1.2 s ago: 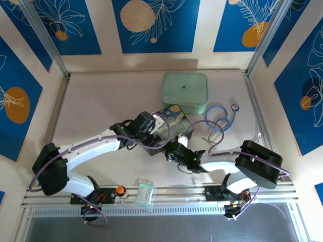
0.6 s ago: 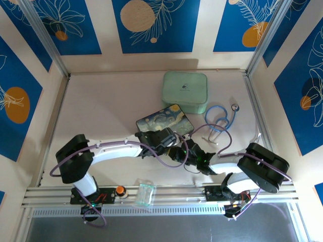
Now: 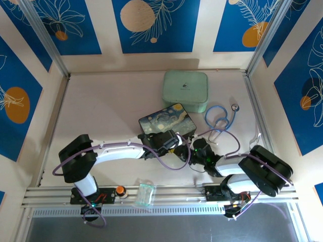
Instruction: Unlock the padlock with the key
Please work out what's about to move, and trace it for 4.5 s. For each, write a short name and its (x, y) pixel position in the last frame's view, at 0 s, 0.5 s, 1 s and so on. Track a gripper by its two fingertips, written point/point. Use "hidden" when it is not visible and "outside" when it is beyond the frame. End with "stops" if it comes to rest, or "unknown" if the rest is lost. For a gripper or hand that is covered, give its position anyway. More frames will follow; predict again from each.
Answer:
Starry Night tin box: (168, 126) (168, 126) (165, 124) (150, 119) (146, 118) (143, 116) (140, 115) stops
brass padlock with keys: hidden hidden (177, 146) (170, 157) (172, 158) (175, 156) stops
robot's left gripper: (161, 138)/(163, 144) (161, 138)/(163, 144) (159, 136)/(162, 142) (143, 126)/(152, 139) (135, 125)/(146, 138) (124, 125)/(138, 136) (112, 123)/(129, 131) (97, 120)/(117, 121) (81, 129)/(99, 125) (91, 117)/(108, 116)
robot's right gripper: (174, 150)/(174, 150) (179, 144)/(179, 144) (180, 146)/(180, 147) (170, 156)/(171, 157) (173, 157)/(175, 157) (178, 155)/(184, 157) (179, 152)/(190, 154) (191, 124)/(205, 124) (214, 118)/(227, 120) (207, 114)/(223, 115)

